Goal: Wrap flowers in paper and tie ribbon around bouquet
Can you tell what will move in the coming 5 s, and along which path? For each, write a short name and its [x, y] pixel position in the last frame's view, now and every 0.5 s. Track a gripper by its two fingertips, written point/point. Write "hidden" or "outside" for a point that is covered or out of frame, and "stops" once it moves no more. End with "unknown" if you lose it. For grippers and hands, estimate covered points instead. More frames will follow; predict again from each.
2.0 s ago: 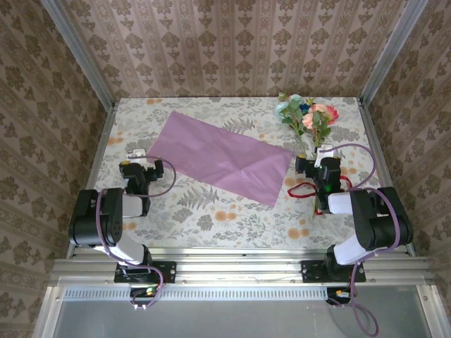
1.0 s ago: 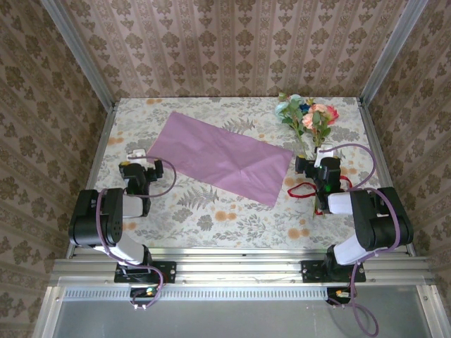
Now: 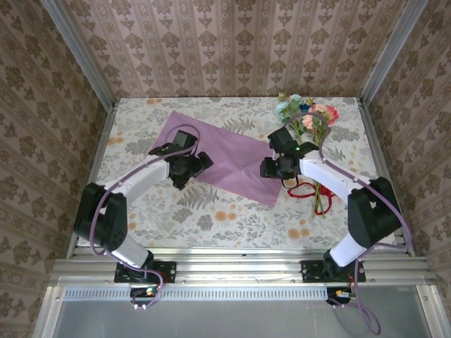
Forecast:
robot's left gripper: [188, 181]/[207, 165] [191, 173]/[198, 164] [188, 157]/[191, 154] [192, 164]/[197, 158] [195, 178]/[199, 173] [196, 178]/[200, 174] [195, 178]/[202, 172] [190, 182]/[197, 173] [166, 169]/[171, 161] [169, 169]/[173, 164] [172, 164]/[172, 164]
robot's right gripper: [265, 172]/[275, 173] [264, 182]/[271, 182] [250, 198]/[257, 197] [240, 203]/[256, 195] [237, 217]/[251, 205] [241, 213]/[246, 208] [241, 211]/[241, 211] [239, 208]/[241, 207] [238, 200]/[247, 196] stops

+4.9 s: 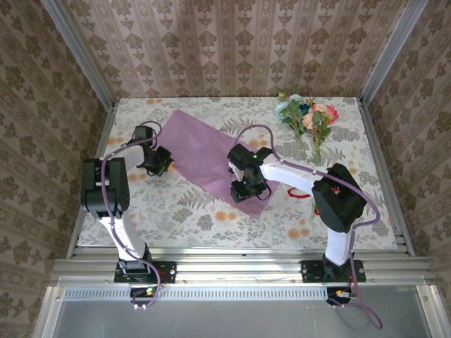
pink and purple wrapping paper: [217, 163] [217, 163] [216, 163] [211, 161] [204, 154] [204, 143] [214, 137] [211, 159] [211, 173] [207, 177] [205, 180]
robot's left gripper: [172, 164]/[172, 164] [173, 159]/[173, 159] [172, 145]/[172, 145] [173, 139]/[173, 139] [171, 143]/[175, 136] [217, 171]/[220, 167] [201, 179]/[204, 175] [163, 171]/[165, 167] [183, 155]/[187, 151] [196, 197]/[200, 193] [174, 186]/[180, 182]
robot's right gripper: [238, 200]/[247, 196] [231, 200]/[246, 193] [205, 184]/[225, 170] [223, 175]/[228, 171] [228, 153]/[228, 153] [232, 142]/[232, 143] [254, 134]/[255, 134] [258, 192]/[259, 193] [258, 180]/[272, 184] [268, 166]/[279, 169] [301, 142]/[312, 145]

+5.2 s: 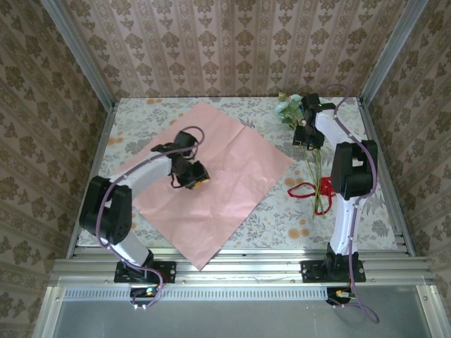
pale blue flower: [297, 132] [297, 132] [295, 130] [298, 123] [301, 119] [305, 114] [286, 105] [227, 109] [204, 119] [198, 130] [195, 132]
peach flower: [316, 138] [316, 138] [313, 137] [310, 135] [307, 134] [307, 133] [306, 134] [304, 139] stops
robot's left gripper: [200, 183]/[206, 180] [212, 203]/[217, 200] [212, 206]/[217, 203] [213, 206]/[218, 204] [214, 206]/[219, 204] [215, 206]/[220, 204] [212, 203]/[217, 200] [178, 185]/[182, 182] [190, 189]/[193, 186] stops
robot's right gripper: [299, 145]/[311, 147] [295, 151]/[305, 151] [297, 150]/[298, 150] [292, 139]/[293, 139] [289, 140]/[290, 140] [292, 142]/[292, 143] [275, 130]/[275, 130] [220, 137]/[221, 138] [198, 139]/[199, 139] [202, 137]/[214, 141] [292, 134]/[304, 140]

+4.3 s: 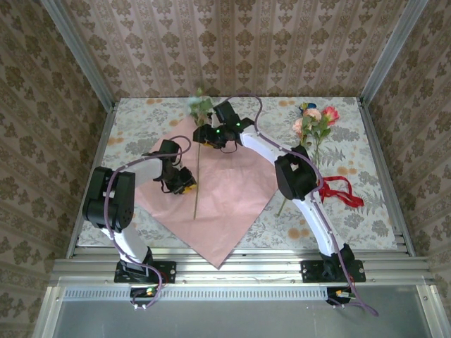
pale blue flower: [199, 130] [196, 132] [193, 134] stops
peach flower: [304, 140] [304, 140] [304, 139] [301, 135] [289, 117] [231, 125] [213, 137] stops
dark blue rose: [312, 134] [312, 134] [312, 134] [313, 134] [316, 134] [316, 134] [316, 134] [316, 134] [316, 134] [316, 126] [315, 119]
robot's right gripper: [194, 139]/[204, 143] [263, 126]/[275, 132] [293, 147]/[304, 151] [299, 152]/[303, 153] [296, 130]/[296, 130] [227, 136]/[227, 136] [222, 138]/[234, 139] [317, 133]/[326, 137] [321, 156]/[325, 158] [320, 164]/[324, 165] [321, 164]/[322, 164]

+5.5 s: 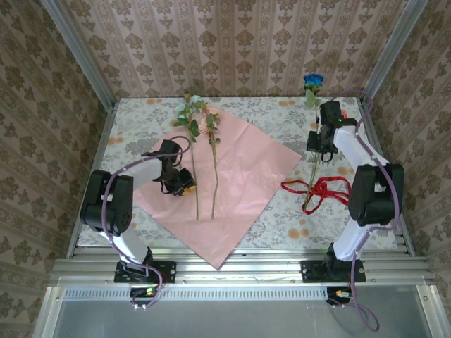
dark blue rose: [315, 111] [237, 88] [221, 108] [204, 127] [201, 131] stops
coral pink rose: [326, 139] [326, 139] [326, 139] [326, 139] [326, 139] [323, 138] [280, 103] [235, 108] [225, 102] [207, 111] [221, 134]
red ribbon: [323, 193] [323, 193] [323, 193] [323, 193] [323, 193] [323, 193] [312, 192] [288, 197] [283, 199] stops
robot's right gripper: [315, 148]/[316, 148] [243, 133]/[244, 133] [205, 151]/[205, 151] [227, 138]/[238, 140] [308, 142]/[320, 146] [316, 157]/[317, 157] [279, 124]/[280, 124] [223, 138]/[223, 138] [228, 133]/[228, 133] [203, 133]/[203, 133] [228, 153]/[243, 155]

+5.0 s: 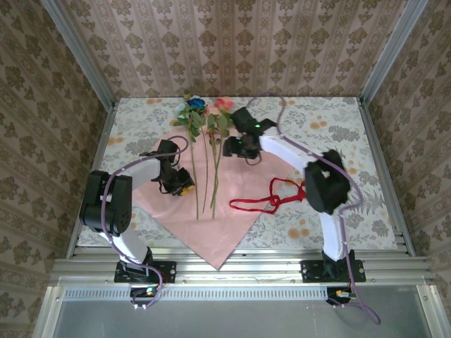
pink and purple wrapping paper: [211, 180] [211, 180] [211, 180] [211, 180] [212, 179] [212, 178] [215, 176] [232, 175] stops
pale blue flower: [191, 135] [191, 135] [191, 135] [191, 135] [191, 135] [191, 134] [192, 132] [201, 130] stops
peach flower: [212, 139] [212, 139] [212, 139] [212, 139] [212, 139] [213, 138] [214, 137] [241, 135] [245, 134] stops
dark blue rose: [201, 131] [201, 131] [201, 131] [201, 131] [201, 131] [202, 130] [204, 128] [222, 128] stops
coral pink rose: [221, 134] [221, 136] [221, 136] [221, 136] [221, 136] [222, 134] [223, 133] [252, 132] [256, 131] stops
red ribbon: [283, 199] [283, 199] [293, 195] [329, 166] [333, 157] [333, 156] [333, 156] [336, 155] stops
robot's left gripper: [189, 190]/[192, 187] [189, 190]/[192, 187] [189, 190]/[192, 187] [189, 190]/[192, 187] [187, 187]/[191, 184] [183, 187]/[185, 186] [187, 184]/[188, 183] [205, 177]/[206, 176] [201, 173]/[207, 169] [202, 153]/[209, 150] [212, 153]/[212, 153]
robot's right gripper: [227, 153]/[242, 155] [267, 202]/[284, 209] [288, 191]/[288, 192] [340, 131]/[341, 132] [311, 164]/[326, 173] [240, 197]/[252, 192] [253, 183]/[263, 182] [272, 189]/[281, 189] [272, 184]/[283, 184] [268, 174]/[281, 174] [268, 171]/[281, 172]

